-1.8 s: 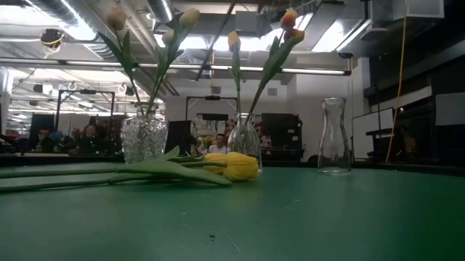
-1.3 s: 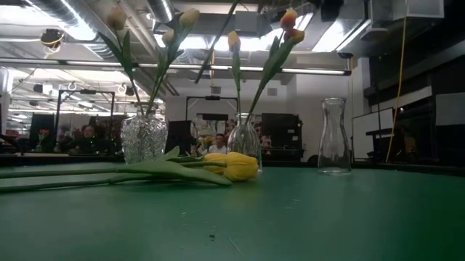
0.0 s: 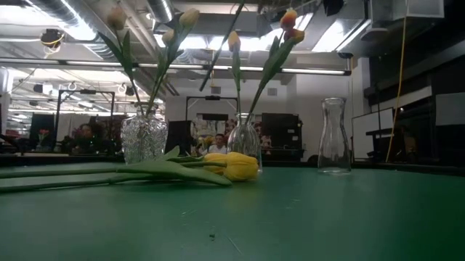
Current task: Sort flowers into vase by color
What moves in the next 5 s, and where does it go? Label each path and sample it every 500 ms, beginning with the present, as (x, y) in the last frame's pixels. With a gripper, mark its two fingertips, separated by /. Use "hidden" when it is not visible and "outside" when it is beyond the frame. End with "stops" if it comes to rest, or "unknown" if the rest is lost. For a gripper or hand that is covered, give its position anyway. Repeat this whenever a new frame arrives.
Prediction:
small yellow tulip: (230, 28) (276, 10) (305, 6) (339, 22) (367, 33) hidden hidden (371, 6) (373, 15) (374, 22) (379, 19)
robot's right gripper: outside outside outside (367, 4)/(367, 4) (371, 7)/(371, 7) outside outside outside outside outside outside

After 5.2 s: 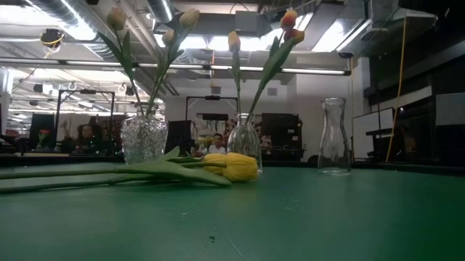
small yellow tulip: (385, 23) (369, 33) (352, 44) (348, 47) (340, 57) (328, 77) (319, 93) stops
robot's left gripper: outside outside outside outside outside outside outside (109, 2)/outside (114, 85)/(111, 71) (98, 126)/(90, 119) (93, 152)/(84, 150)
robot's right gripper: outside (377, 14)/(377, 14) (351, 31)/(351, 31) (340, 37)/(340, 37) (337, 52)/(337, 52) (327, 65)/(328, 67) (331, 47)/(333, 54) outside/(336, 4) outside/(335, 7) outside/(334, 7) (333, 2)/(328, 19)

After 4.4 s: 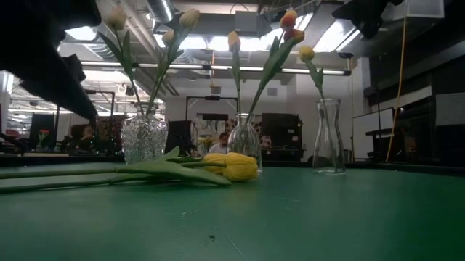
yellow tulip with long leaf: (154, 170) (153, 170) (153, 170) (154, 170) (169, 160) (188, 85) hidden hidden hidden hidden (166, 9)
robot's left gripper: (100, 117)/(93, 108) (95, 151)/(86, 148) (92, 173)/(82, 173) (103, 175)/(100, 175) (109, 169)/(109, 169) (139, 124)/(139, 124) outside outside outside outside outside
robot's right gripper: outside/(334, 6) (335, 1)/(330, 18) (333, 5)/(328, 22) (333, 4)/(328, 22) (333, 4)/(328, 22) outside/(328, 10) outside outside outside outside outside

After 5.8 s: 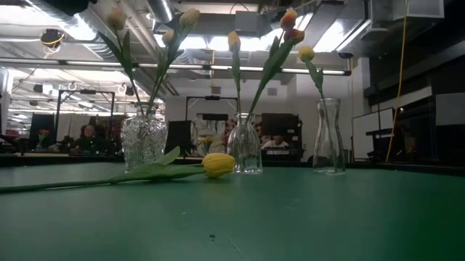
yellow tulip with long leaf: (171, 15) (172, 15) (172, 15) (174, 14) (178, 12) (181, 12) (184, 13) (186, 13) (188, 14) (189, 15) (191, 18)

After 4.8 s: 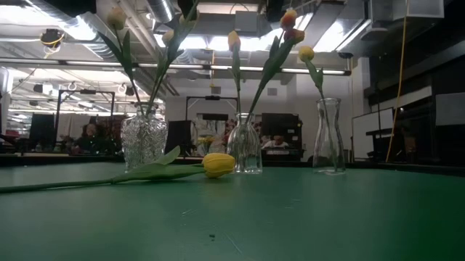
yellow tulip with long leaf: (190, 16) (194, 20) (258, 16) (314, 19) (347, 28) (343, 37) (338, 40) (338, 49) (340, 59) (342, 70) (341, 73)
robot's right gripper: outside outside outside outside outside (333, 15)/(333, 15) (330, 41)/(330, 41) (326, 52)/(326, 52) (329, 61)/(329, 62) (328, 62)/(331, 67) (329, 65)/(333, 73)

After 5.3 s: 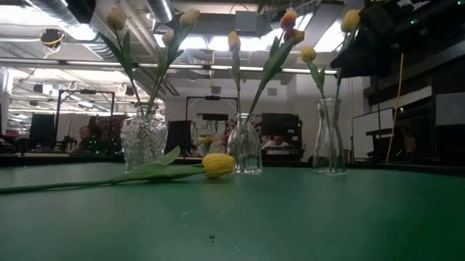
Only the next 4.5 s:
yellow tulip with long leaf: (341, 74) (341, 83) (340, 85) (340, 85) (340, 85) (340, 85) (340, 85) (340, 85) (336, 86) (334, 87)
yellow tulip with green stem: (138, 175) (138, 175) (138, 175) (138, 175) (138, 175) (136, 176) (134, 176) (139, 175) (160, 156) (196, 101)
robot's left gripper: outside outside (116, 27)/(105, 6) (131, 89)/(128, 75) (146, 140)/(150, 137) (154, 167)/(159, 166) (151, 178)/(155, 177) (156, 177)/(156, 177) (173, 157)/(173, 157) (207, 110)/(207, 110)
robot's right gripper: (330, 58)/(335, 68) (349, 79)/(353, 90) (369, 93)/(372, 103) (368, 93)/(372, 104) (367, 91)/(371, 102) (367, 90)/(371, 102) (366, 89)/(370, 101) (371, 87)/(373, 102) (379, 72)/(379, 92) (383, 30)/(375, 60)

